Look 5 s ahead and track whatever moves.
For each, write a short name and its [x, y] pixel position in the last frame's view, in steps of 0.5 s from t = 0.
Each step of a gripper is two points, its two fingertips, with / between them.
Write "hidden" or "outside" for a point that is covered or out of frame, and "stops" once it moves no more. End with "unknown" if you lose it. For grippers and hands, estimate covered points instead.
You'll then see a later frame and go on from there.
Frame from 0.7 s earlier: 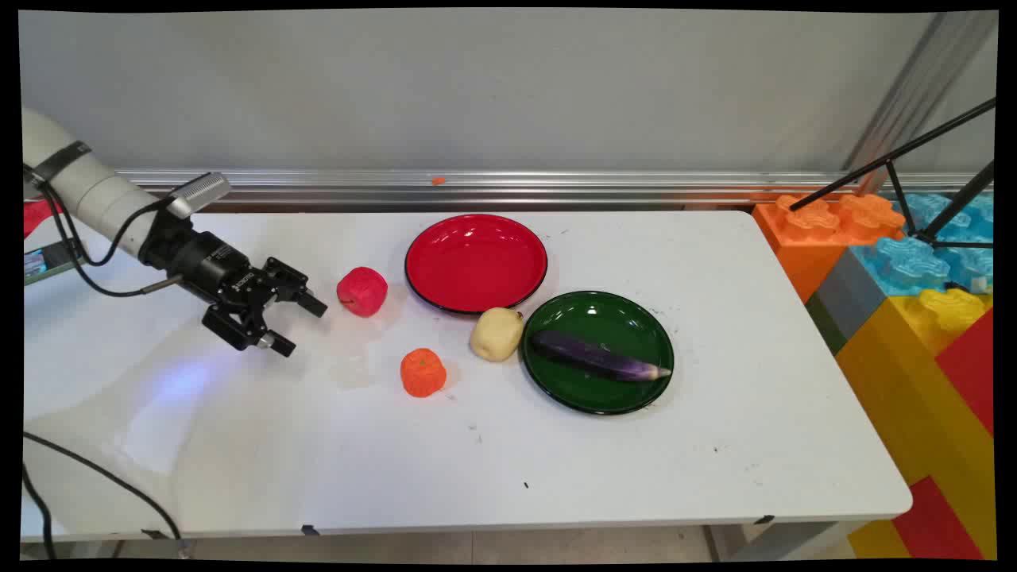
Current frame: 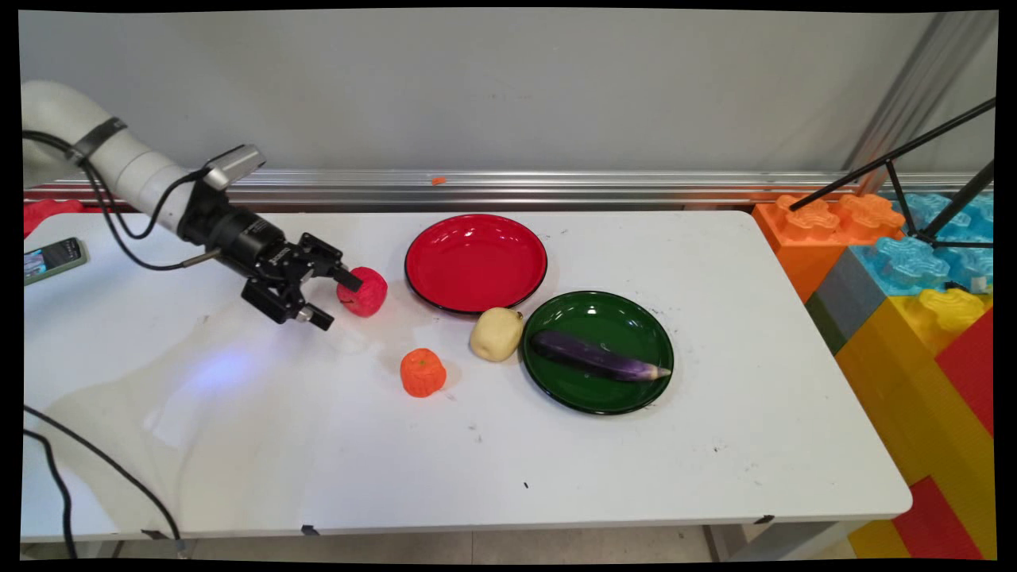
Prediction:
black two-finger gripper: [329, 324]/[359, 286] [363, 323]/[393, 286] [401, 324]/[429, 287] [444, 328]/[470, 290] [483, 335]/[505, 296] [510, 341]/[535, 302] [528, 347]/[555, 308] [534, 356]/[564, 318] [538, 361]/[566, 326] [546, 358]/[568, 331] [554, 353]/[570, 333]

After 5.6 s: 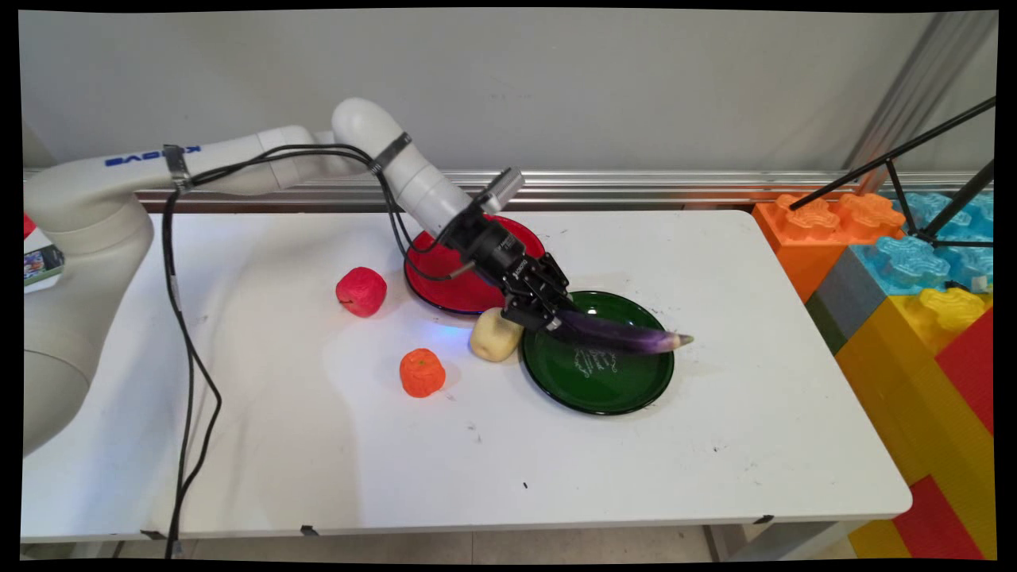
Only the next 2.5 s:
purple eggplant: [613, 334] [567, 338] [521, 343] [464, 364] [410, 395] [389, 416]
black two-finger gripper: [561, 329]/[577, 311] [511, 332]/[528, 313] [460, 334]/[479, 314] [402, 353]/[423, 332] [349, 382]/[375, 361] [329, 402]/[362, 386]

